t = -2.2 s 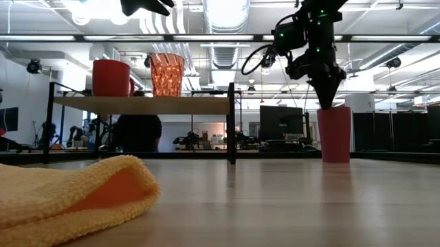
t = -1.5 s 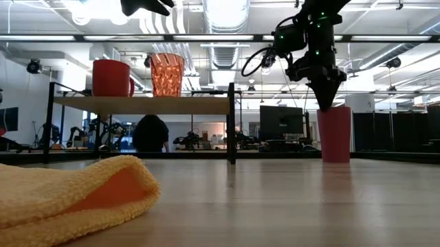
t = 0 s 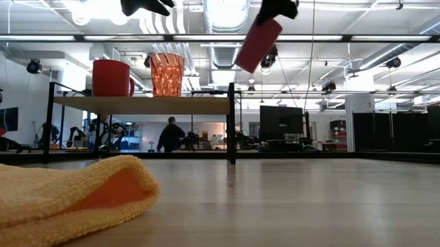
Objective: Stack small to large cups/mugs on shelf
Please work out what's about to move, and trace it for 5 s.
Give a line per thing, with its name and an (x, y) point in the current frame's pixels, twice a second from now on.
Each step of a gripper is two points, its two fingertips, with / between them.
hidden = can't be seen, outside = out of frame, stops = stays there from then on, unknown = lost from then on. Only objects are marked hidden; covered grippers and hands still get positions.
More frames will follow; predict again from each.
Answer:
tall dark pink cup: (258, 45) (232, 61) (223, 65) (223, 68) (223, 70) (219, 69) (221, 72) (219, 71) (223, 73) (221, 73) (214, 73)
robot's left gripper: (167, 13)/(171, 5) (164, 26)/(169, 19) (185, 42)/(190, 36) (195, 57)/(201, 52) (195, 57)/(201, 52) (195, 52)/(200, 47) (191, 44)/(197, 39) (188, 39)/(194, 33) (188, 40)/(193, 34) (187, 38)/(192, 32) (186, 35)/(191, 28)
robot's right gripper: (259, 27)/(259, 27) (228, 40)/(228, 40) (222, 47)/(222, 47) (225, 51)/(225, 51) (223, 53)/(224, 53) (220, 52)/(220, 52) (222, 57)/(222, 57) (220, 56)/(220, 56) (222, 57)/(224, 58) (216, 53)/(217, 55) (204, 45)/(206, 47)

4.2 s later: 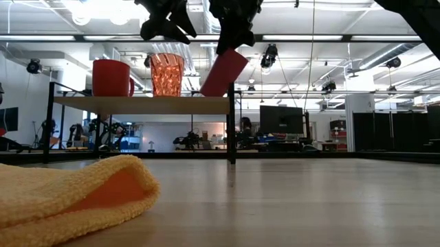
tall dark pink cup: (224, 74) (218, 73) (211, 73) (205, 73) stops
robot's left gripper: (188, 40)/(193, 34) (186, 36)/(191, 30) (186, 34)/(191, 28) (169, 17)/(173, 10) outside outside outside outside outside outside outside
robot's right gripper: (219, 55)/(221, 57) (209, 49)/(211, 51) (202, 43)/(204, 46) (237, 20)/(238, 22) (259, 9)/(259, 9) outside (313, 5)/(313, 5) (307, 22)/(307, 23) (326, 26)/(326, 26) outside (353, 20)/(353, 20)

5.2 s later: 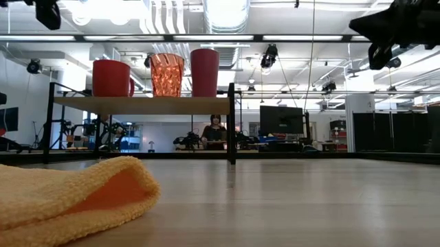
robot's left gripper: outside (104, 8)/(104, 8) (106, 17)/(106, 17) (107, 21)/(107, 21) (110, 37)/(110, 37) stops
robot's right gripper: (349, 26)/(349, 26) (348, 29)/(348, 29) (347, 35)/(347, 35) (343, 58)/(343, 58) (344, 64)/(344, 64) stops

